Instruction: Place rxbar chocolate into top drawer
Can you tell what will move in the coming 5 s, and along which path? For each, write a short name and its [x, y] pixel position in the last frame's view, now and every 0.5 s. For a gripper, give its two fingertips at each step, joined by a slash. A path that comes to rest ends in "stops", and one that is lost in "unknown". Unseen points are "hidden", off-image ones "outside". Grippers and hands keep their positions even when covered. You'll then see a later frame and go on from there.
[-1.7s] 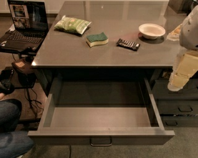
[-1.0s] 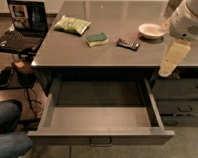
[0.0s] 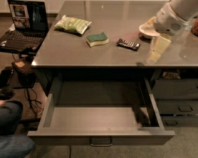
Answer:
robot gripper: [151, 61]/[142, 27] [150, 60]/[142, 27] [150, 59]/[145, 27] [149, 58]/[149, 27] [147, 56]/[148, 28] [146, 55]/[152, 28] [141, 54]/[146, 30] [135, 54]/[140, 33] [131, 56]/[137, 37] [131, 55]/[136, 38] [129, 52]/[131, 41]

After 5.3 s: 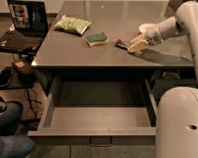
black chocolate rxbar: [126, 46] [128, 48] [131, 51] [141, 59] [144, 60] [146, 63] [143, 66] [136, 74] [128, 81] [119, 92] [115, 95]
robot gripper: [129, 50]/[131, 42] [131, 51]/[132, 43] [135, 54]/[135, 46] [145, 63]/[144, 54] [148, 65]/[148, 55] [150, 69]/[151, 57] [147, 73]/[148, 61] [139, 80]/[140, 69] [131, 88]/[132, 76] [120, 98]/[122, 86] [116, 101]/[118, 89]

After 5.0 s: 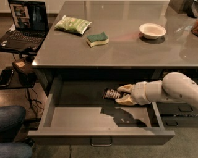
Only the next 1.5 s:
black chocolate rxbar: [115, 95] [113, 98] [112, 99] [114, 105]
robot gripper: [116, 101]/[118, 89] [114, 104]/[116, 92] [113, 105]/[115, 94] [113, 109]/[115, 94]

